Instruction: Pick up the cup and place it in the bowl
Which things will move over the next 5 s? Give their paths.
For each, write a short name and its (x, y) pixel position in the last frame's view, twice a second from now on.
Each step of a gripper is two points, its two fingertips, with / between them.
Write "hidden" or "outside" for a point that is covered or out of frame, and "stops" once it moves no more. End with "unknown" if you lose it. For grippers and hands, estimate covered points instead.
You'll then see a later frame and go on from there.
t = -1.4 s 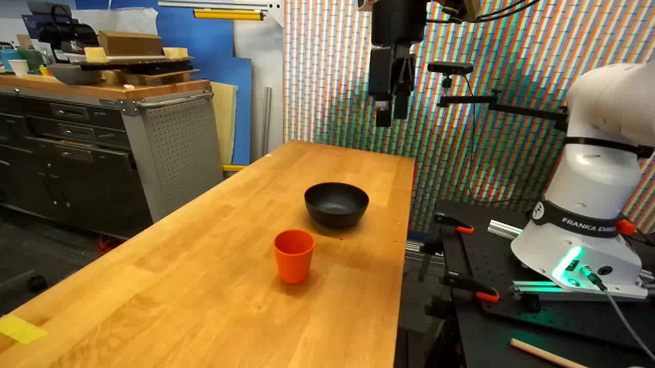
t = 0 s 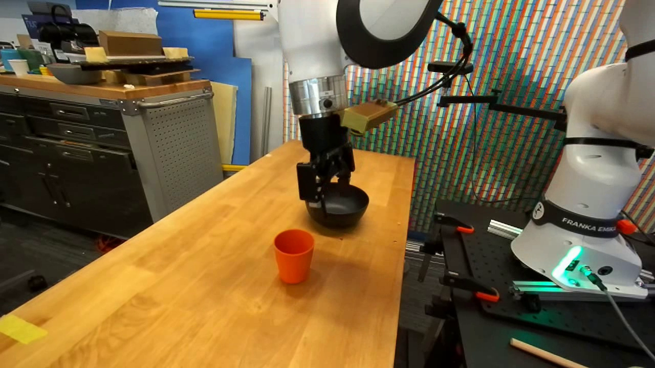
orange plastic cup: (294, 256) (294, 256) (294, 256) (293, 255) (290, 254) (289, 216) (319, 167) (331, 182) (337, 192) (336, 198) (340, 200)
gripper: (344, 196)/(323, 217) (324, 216)/(298, 240) (317, 214)/(292, 238) (313, 230)/(302, 241) (304, 237)/(302, 240) (301, 204)/(299, 205) (333, 157)/(331, 158) (355, 178)/(353, 178) (350, 184)/(349, 184) (352, 190)/(340, 191) (361, 172)/(333, 177)

